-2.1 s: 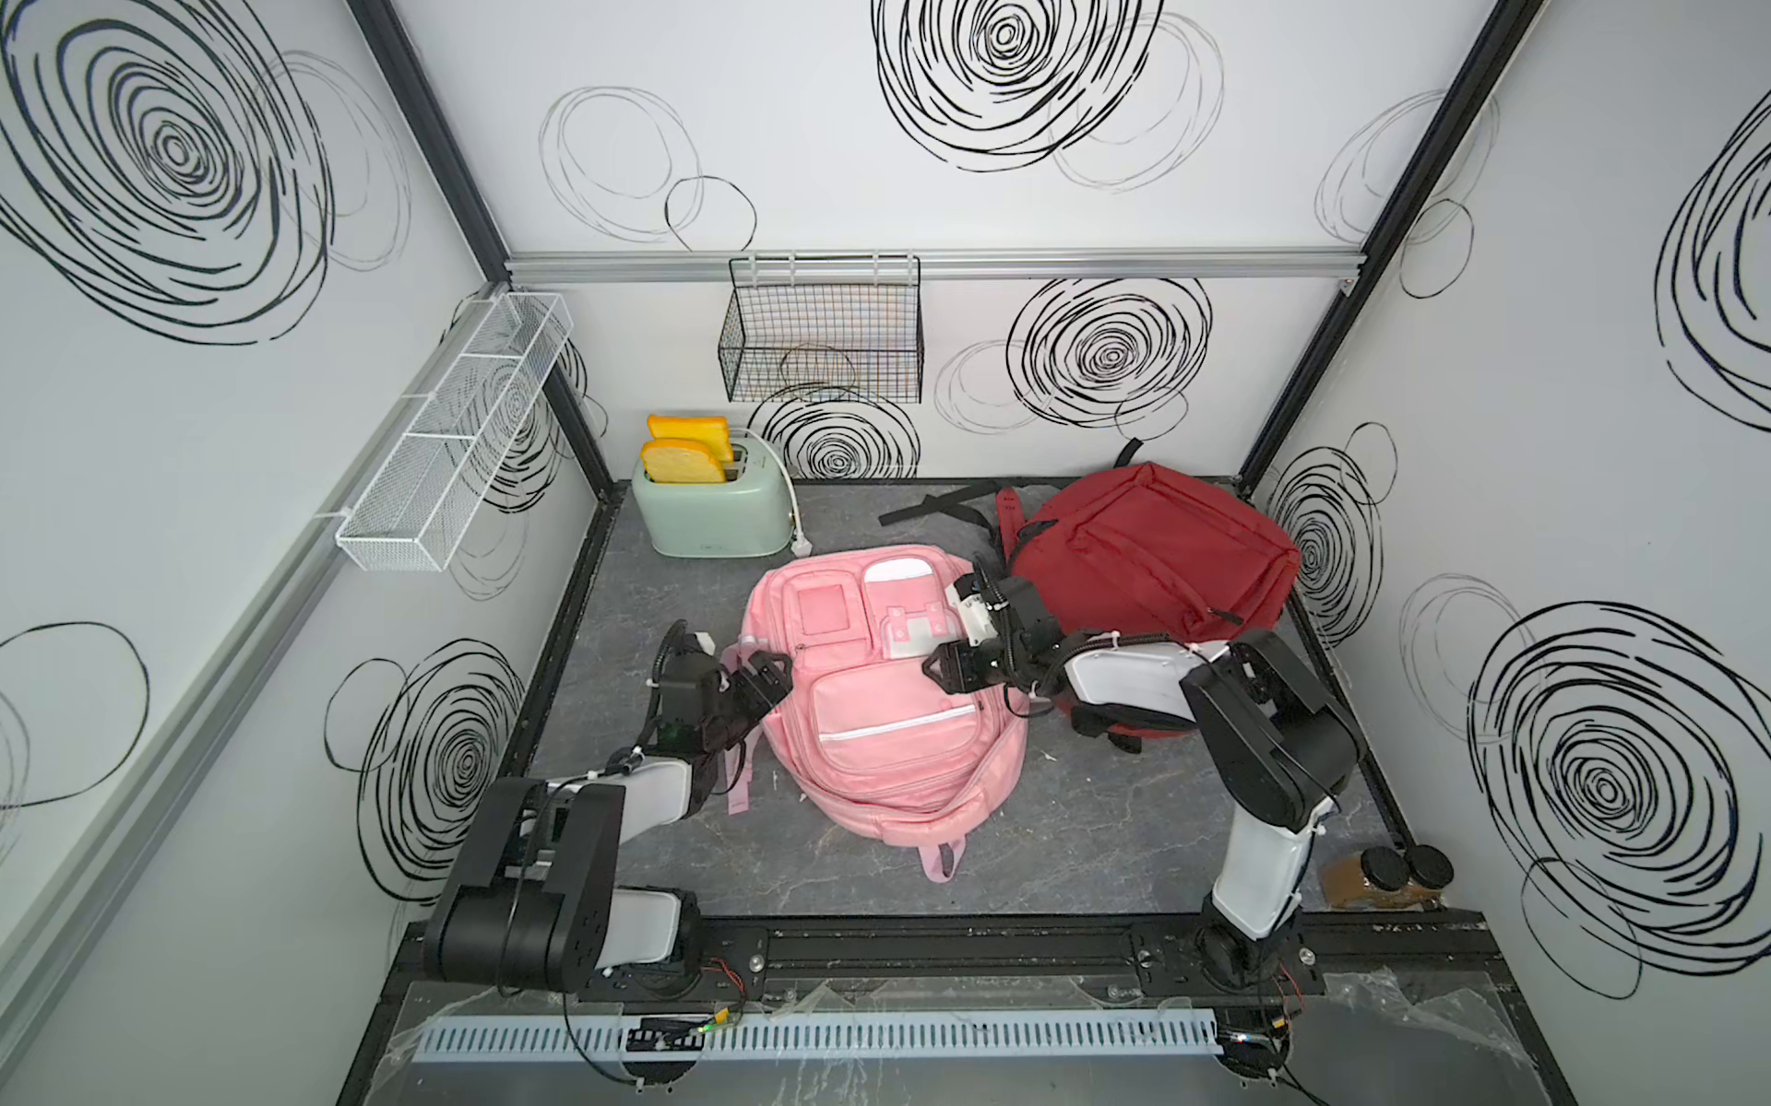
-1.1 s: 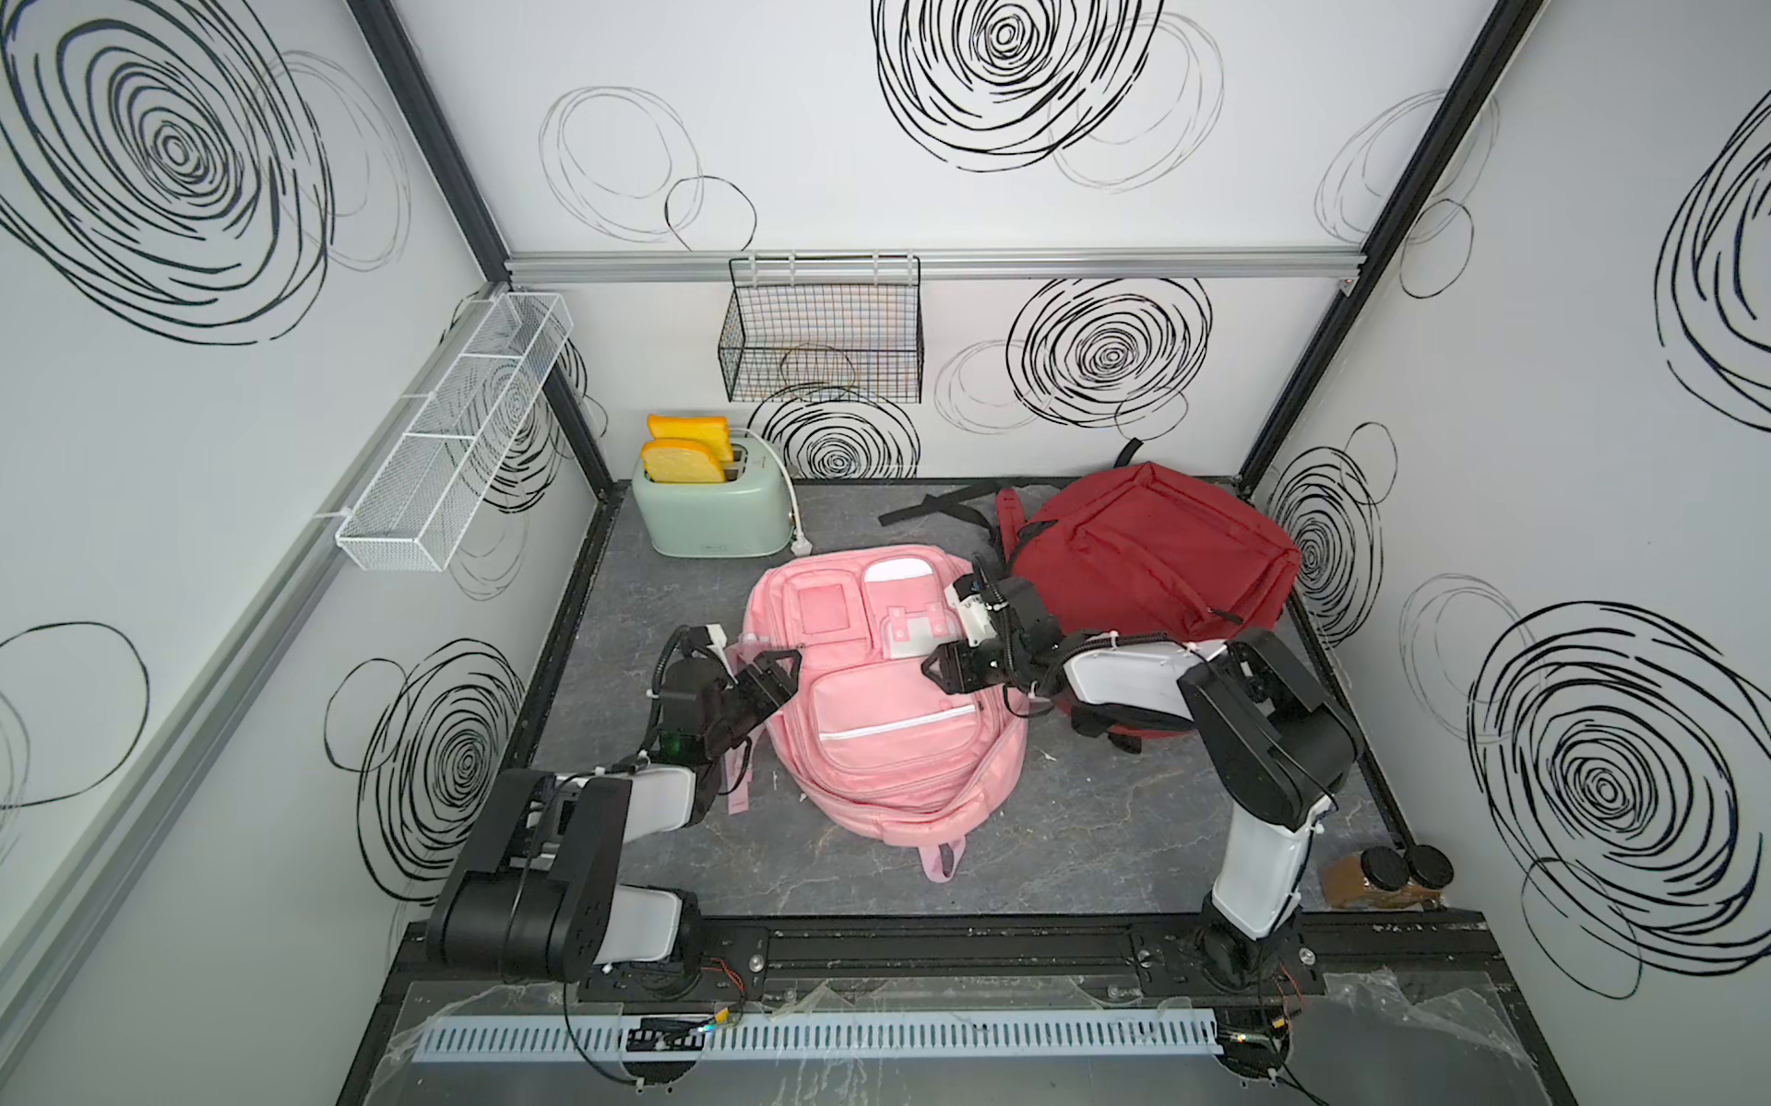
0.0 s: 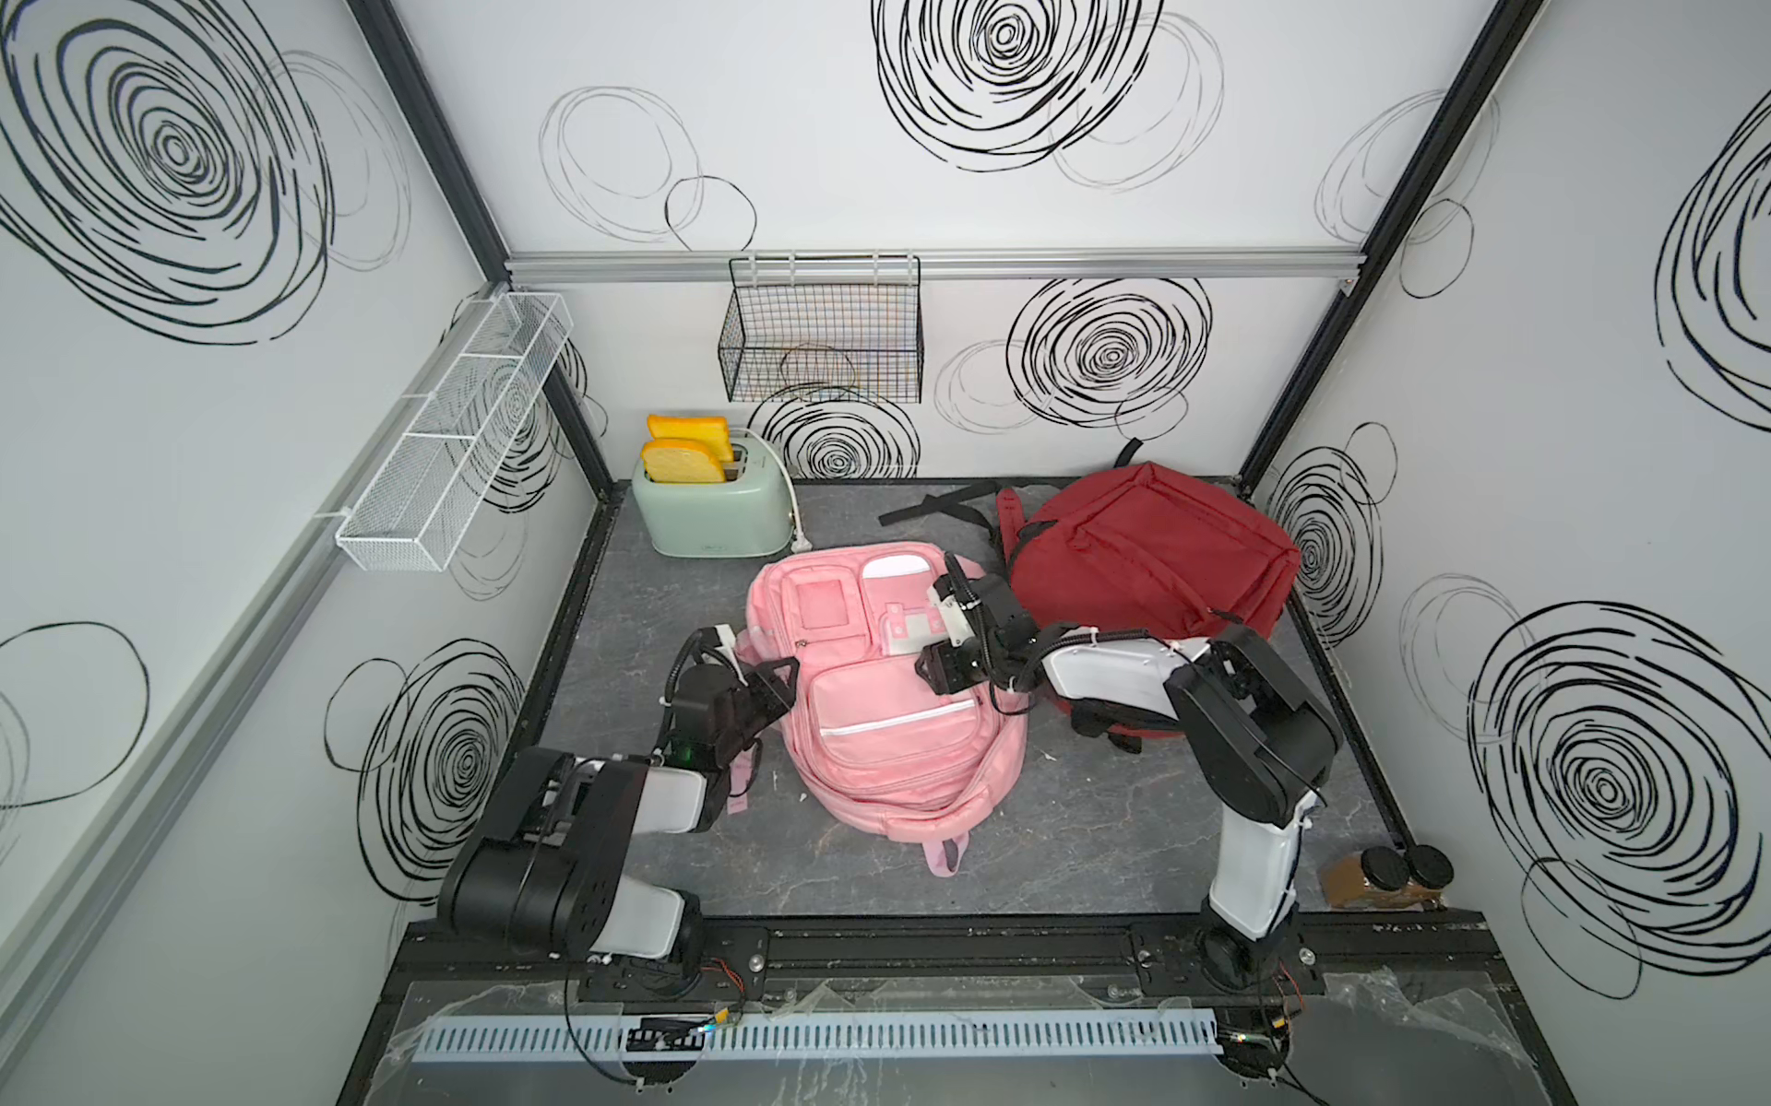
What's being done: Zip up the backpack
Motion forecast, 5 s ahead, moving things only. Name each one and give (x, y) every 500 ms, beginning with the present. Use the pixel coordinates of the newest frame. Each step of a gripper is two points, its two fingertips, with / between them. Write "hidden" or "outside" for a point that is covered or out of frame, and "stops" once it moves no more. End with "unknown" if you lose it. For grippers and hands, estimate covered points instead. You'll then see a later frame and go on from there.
pink backpack: (885, 688) (894, 705) (888, 722) (910, 727) stops
robot's right gripper: (914, 671)/(946, 661) (915, 672)/(949, 661) (872, 655)/(908, 637) (885, 631)/(925, 612) (827, 682)/(855, 659) (811, 691)/(838, 666) (816, 680)/(838, 658) (824, 679)/(836, 666) (832, 674)/(839, 667) (866, 647)/(872, 643) (867, 653)/(873, 649)

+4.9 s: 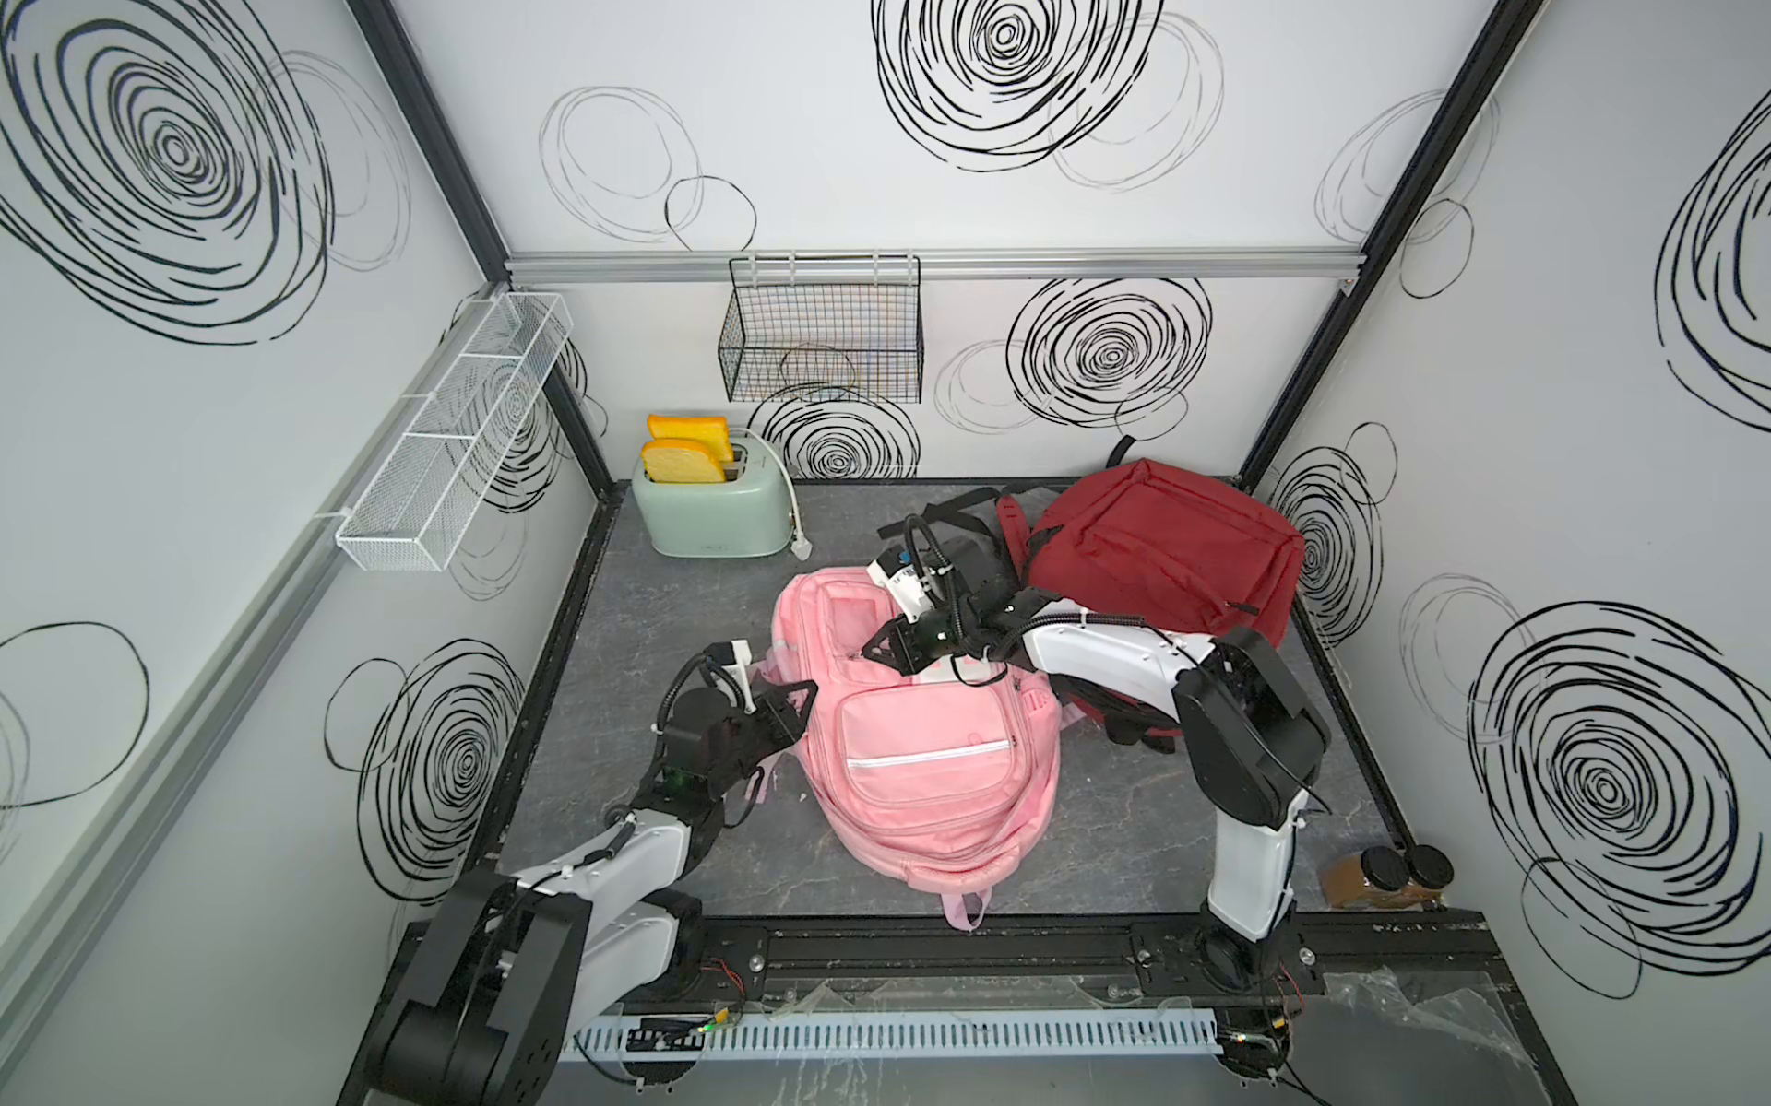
pink backpack: (916, 727) (916, 727) (916, 727) (915, 727) (911, 725) (902, 717) (894, 711) (893, 711) (890, 711) (879, 720) (868, 709)
robot's left gripper: (810, 687)/(816, 684) (808, 689)/(815, 686) (807, 691)/(813, 688) (807, 690)/(813, 687) (802, 692)/(808, 689) (788, 676)/(796, 672) (758, 681)/(809, 653) (744, 720)/(801, 690) (775, 762)/(804, 744) (779, 735)/(781, 734) (757, 713)/(759, 712)
robot's right gripper: (866, 651)/(873, 648) (882, 659)/(887, 657) (896, 659)/(902, 657) (904, 645)/(913, 642) (944, 644)/(973, 639) (1008, 685)/(1039, 686) (1013, 712)/(1044, 714) (1007, 713)/(1035, 714) (1010, 714)/(1018, 714) (984, 749)/(986, 749) (990, 724)/(1031, 719)

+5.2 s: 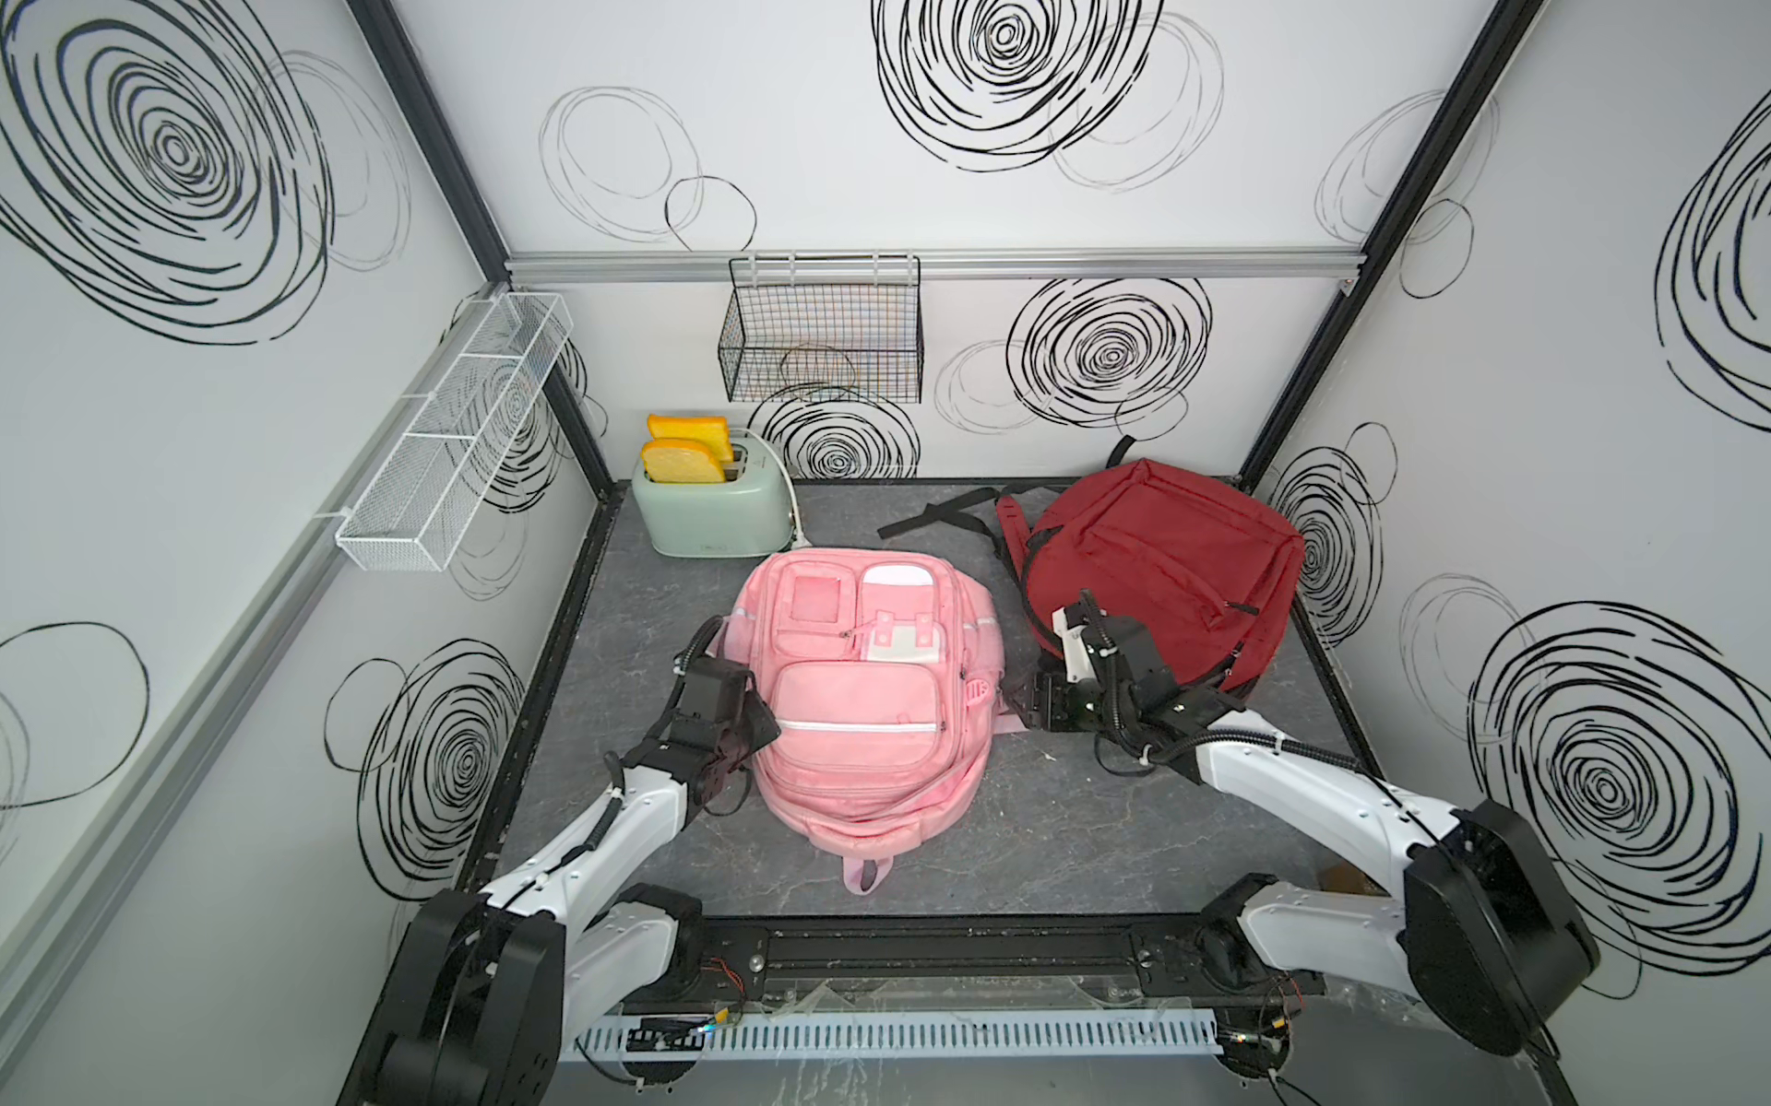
pink backpack: (863, 700) (863, 700) (861, 702) (871, 694) (911, 687) (920, 687) stops
robot's left gripper: (756, 711)/(759, 710) (760, 714)/(762, 712) (760, 718)/(762, 716) (760, 719)/(763, 717) (807, 665)/(810, 663) (820, 626)/(848, 611) (790, 633)/(844, 612) (755, 737)/(806, 716) (797, 766)/(798, 766) stops
robot's right gripper: (1005, 697)/(1046, 699) (973, 672)/(1010, 679) (965, 660)/(972, 661) (960, 656)/(965, 655) (999, 707)/(1006, 706) (993, 727)/(999, 728) (1001, 727)/(1006, 729) (1005, 727)/(1011, 729) (999, 722)/(1016, 728) (1077, 636)/(1130, 666) (1057, 616)/(1104, 632)

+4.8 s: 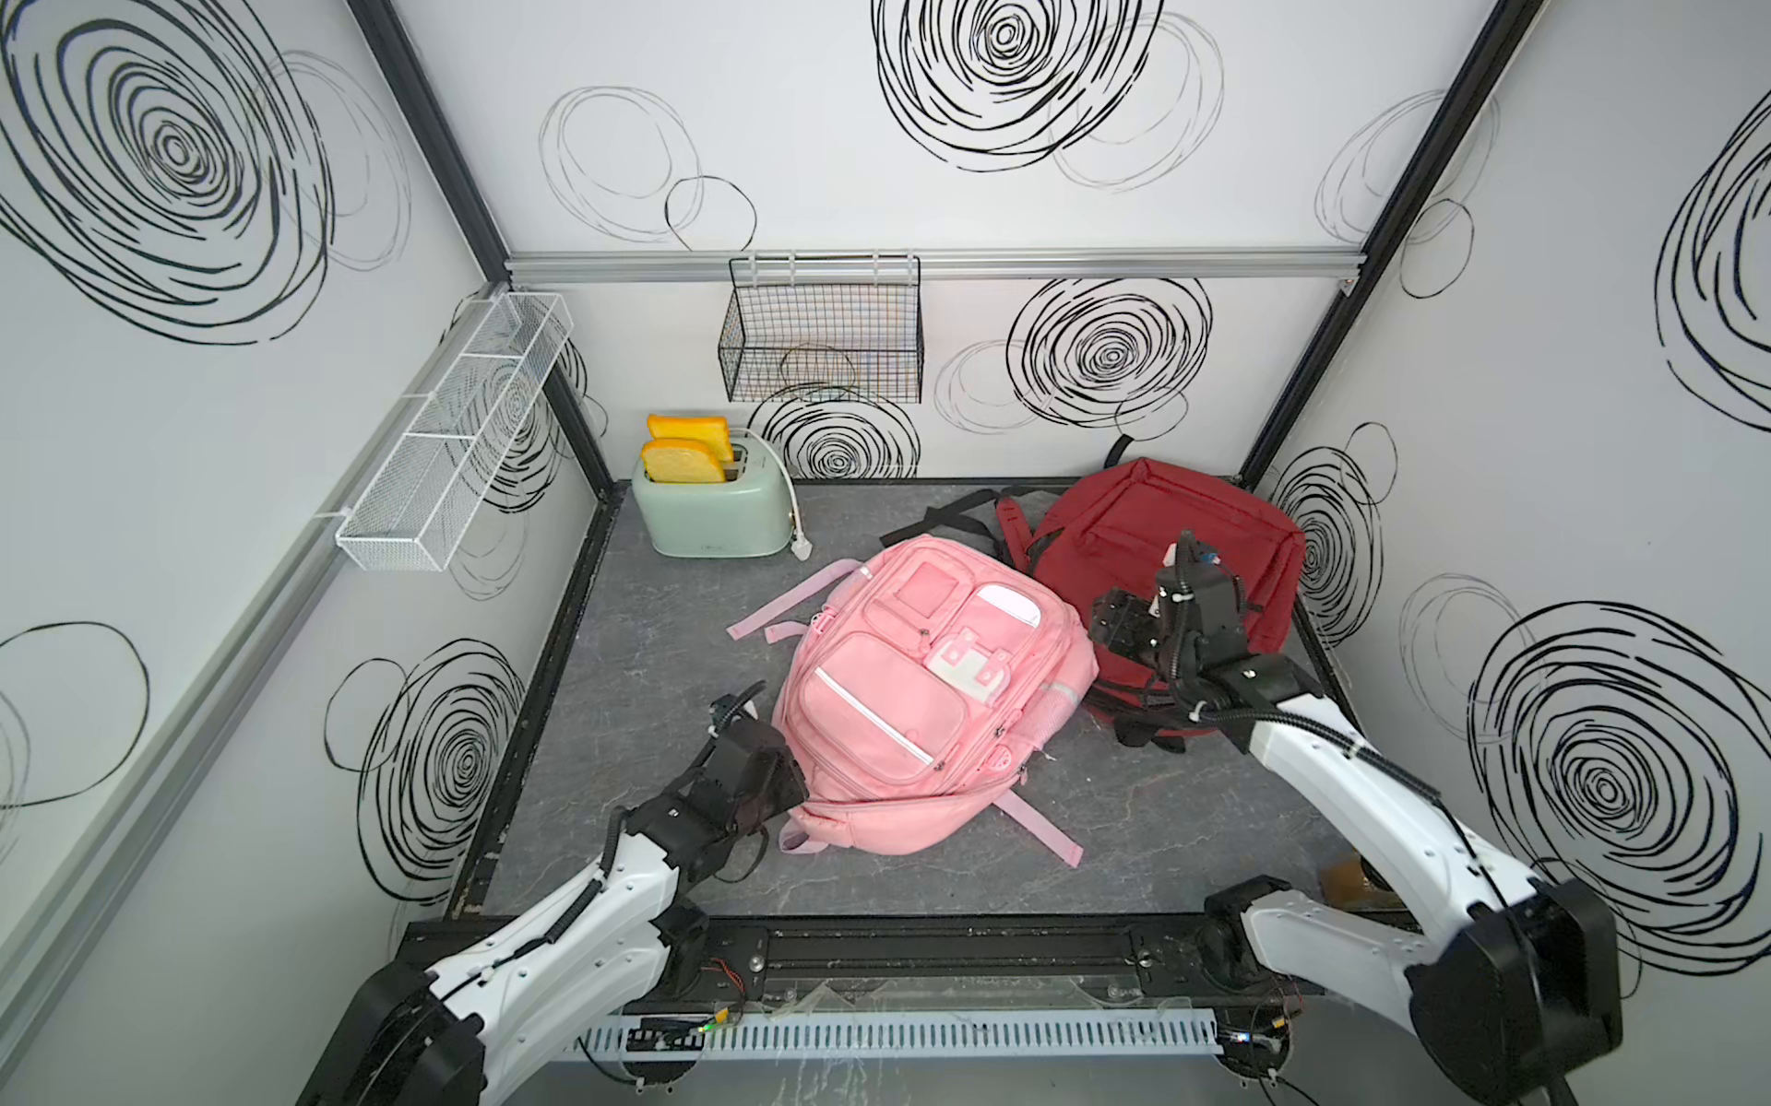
pink backpack: (930, 691) (925, 690) (938, 675) (962, 660) (958, 671) (955, 683) (958, 678) stops
robot's left gripper: (798, 765)/(801, 763) (798, 766)/(801, 764) (799, 757)/(802, 755) (818, 677)/(822, 676) (803, 650)/(842, 632) (774, 673)/(829, 656) (814, 754)/(840, 747) (820, 718)/(825, 717) (808, 691)/(812, 690) stops
robot's right gripper: (1091, 605)/(1142, 628) (1035, 617)/(1072, 628) (1060, 608)/(1063, 609) (1122, 653)/(1125, 655) (1105, 701)/(1108, 702) (1113, 700)/(1116, 702) (1107, 697)/(1110, 699) (1094, 687)/(1097, 688) (1058, 717)/(1095, 729) (1068, 745)/(1113, 780) (1053, 731)/(1083, 763)

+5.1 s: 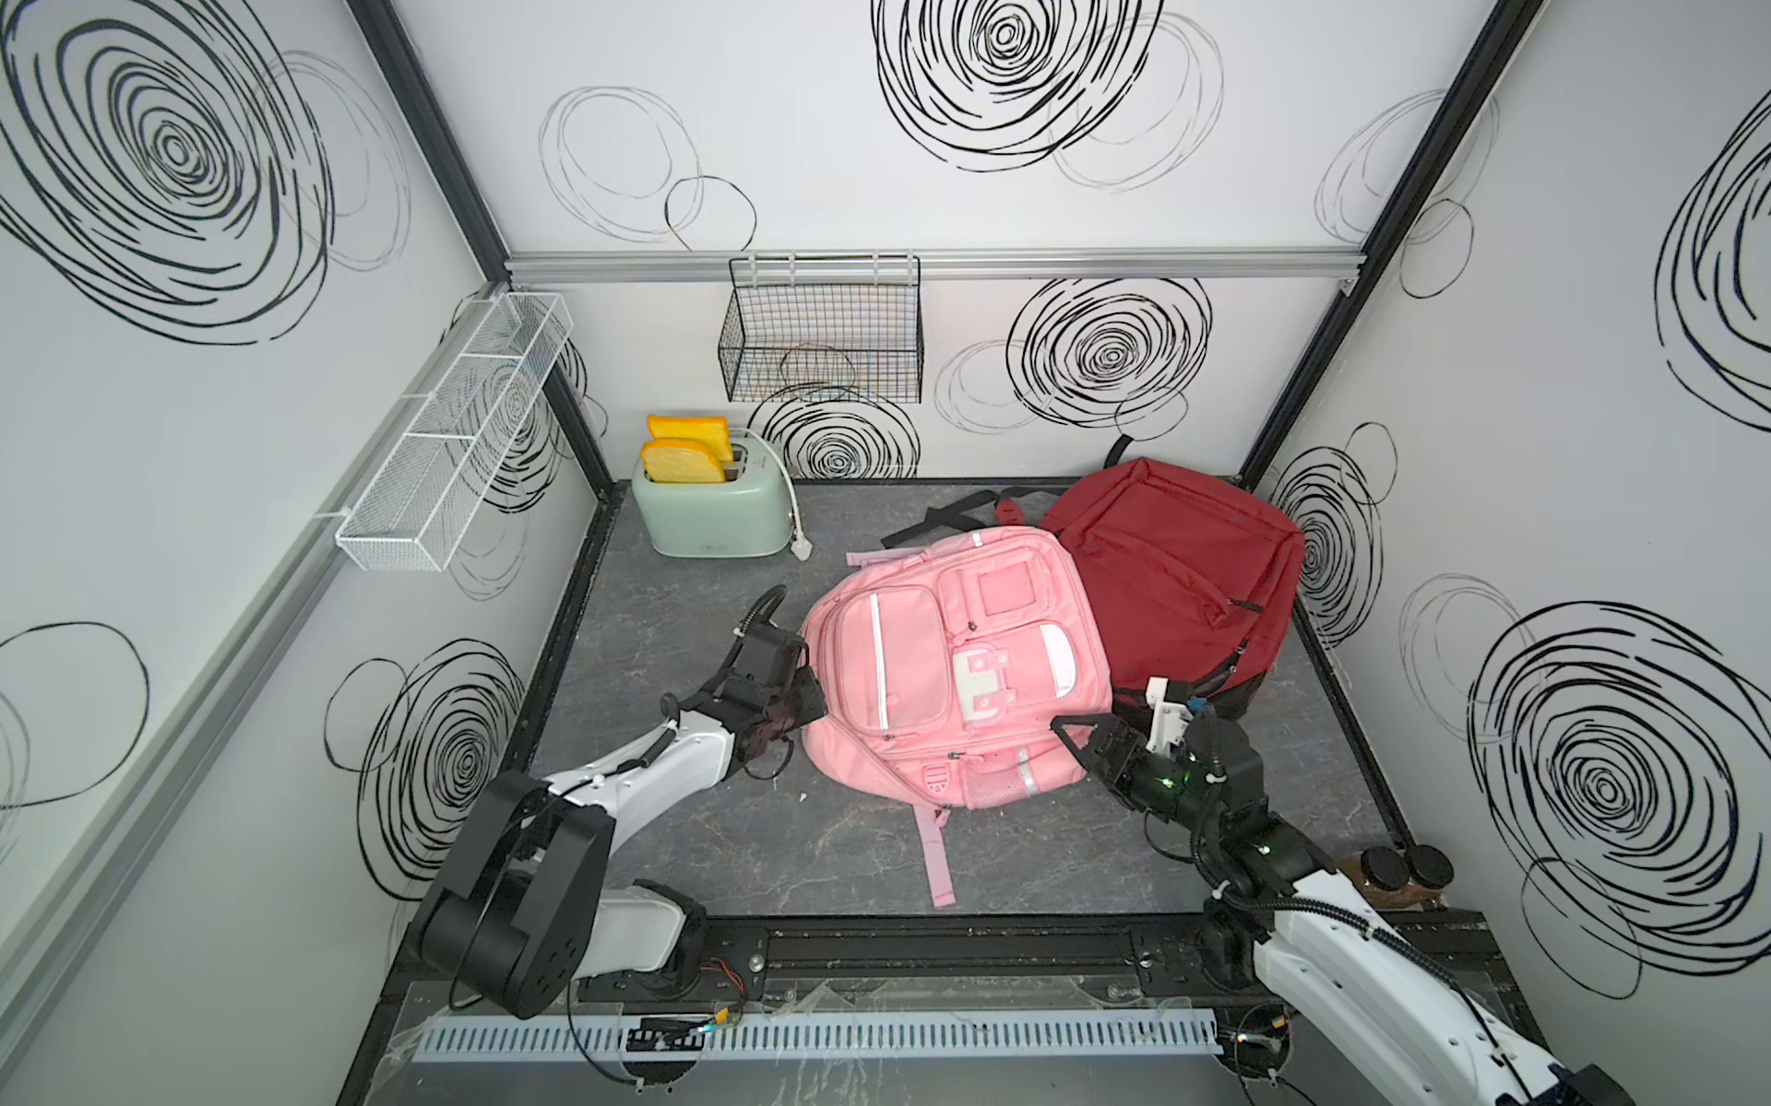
robot's left gripper: (810, 690)/(815, 688) (815, 692)/(820, 690) (815, 695)/(821, 692) (788, 677)/(819, 668) (822, 772)/(855, 769) (867, 797)/(900, 803) (893, 824)/(926, 835) (928, 817)/(968, 828) (914, 795)/(951, 800) (936, 785)/(940, 786) (938, 783)/(940, 783)
robot's right gripper: (1052, 724)/(1080, 755) (1056, 710)/(1077, 735) (1070, 716)/(1071, 717) (1063, 716)/(1065, 718) (1058, 709)/(1060, 711) (1056, 700)/(1059, 702) (1052, 696)/(1055, 698) stops

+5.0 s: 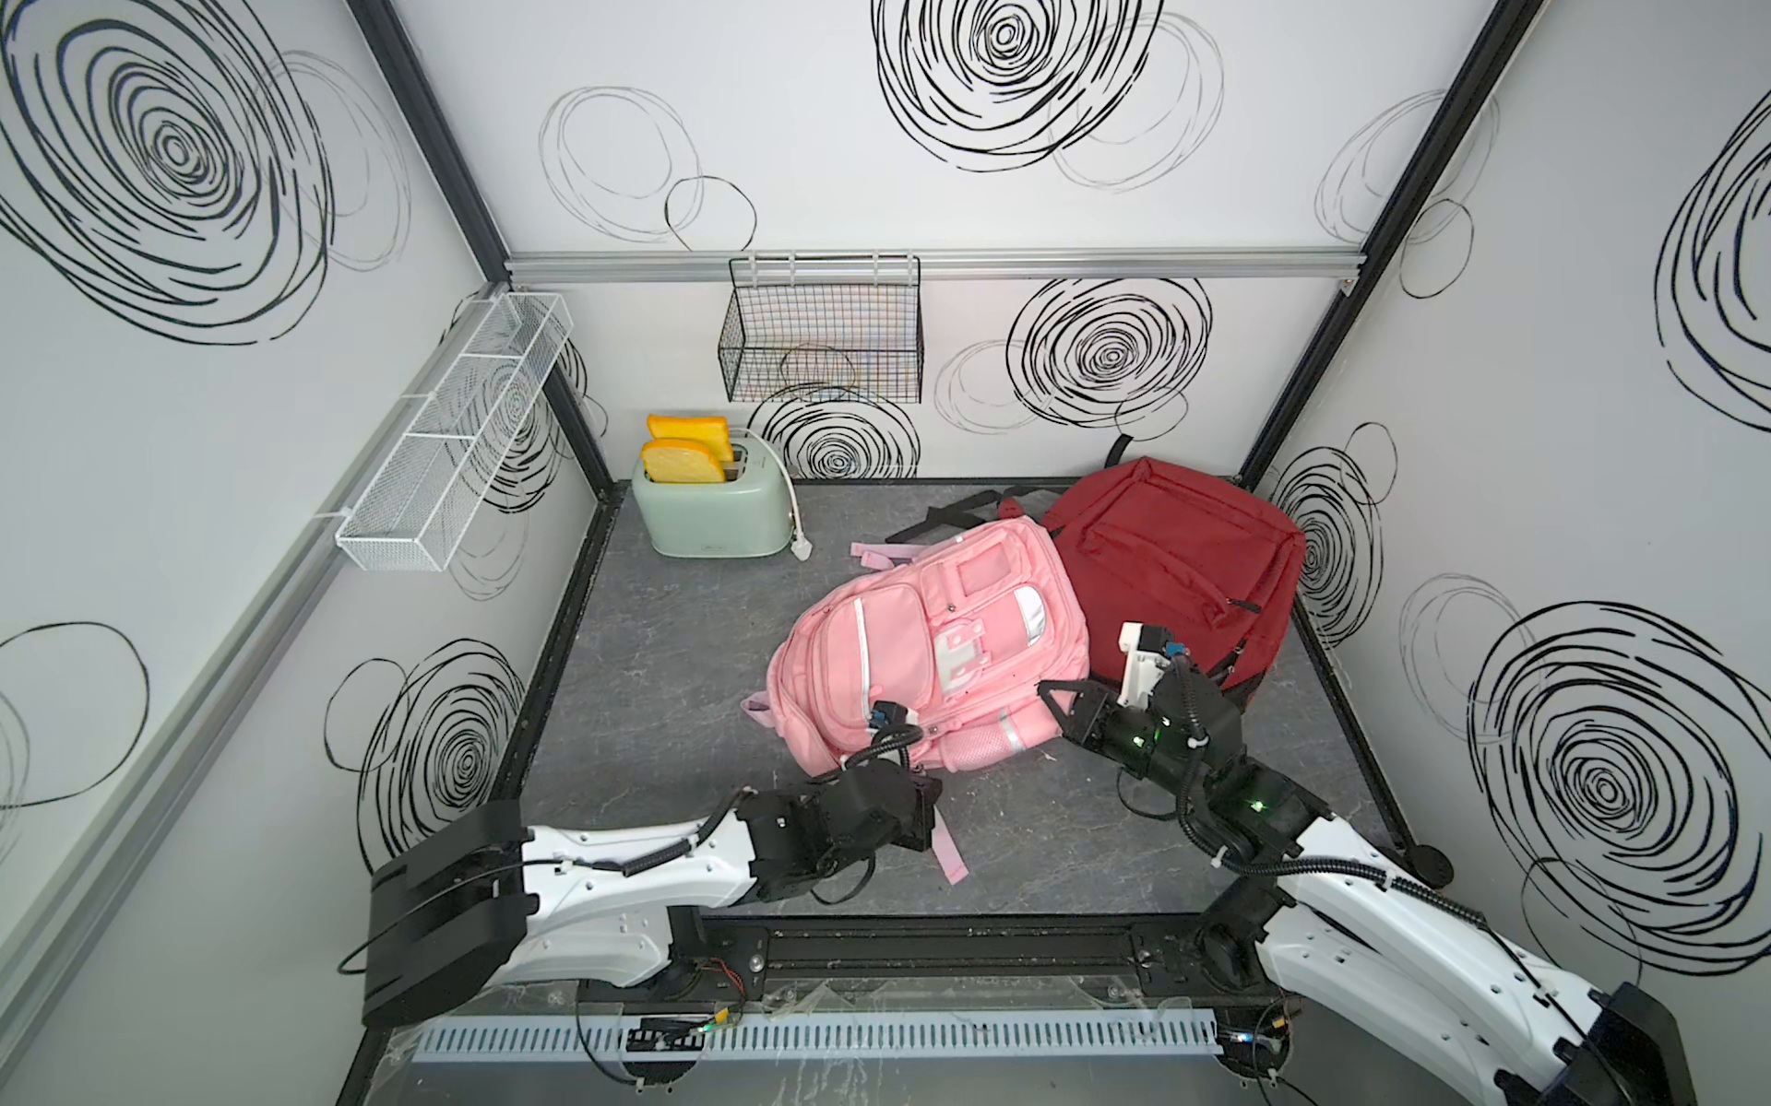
pink backpack: (930, 650) (930, 650) (928, 648) (919, 639) (899, 661) (902, 661) (903, 661) (893, 660) (888, 655) (913, 641) (902, 647)
robot's right gripper: (1042, 686)/(1045, 688) (1045, 687)/(1048, 688) (1045, 683)/(1048, 684) (1037, 649)/(1041, 650) (1050, 652)/(1083, 675) (1021, 718)/(1049, 745) (992, 728)/(1021, 755) (981, 707)/(986, 711) (982, 689)/(984, 690) (1007, 669)/(1009, 670) (979, 682)/(1012, 698)

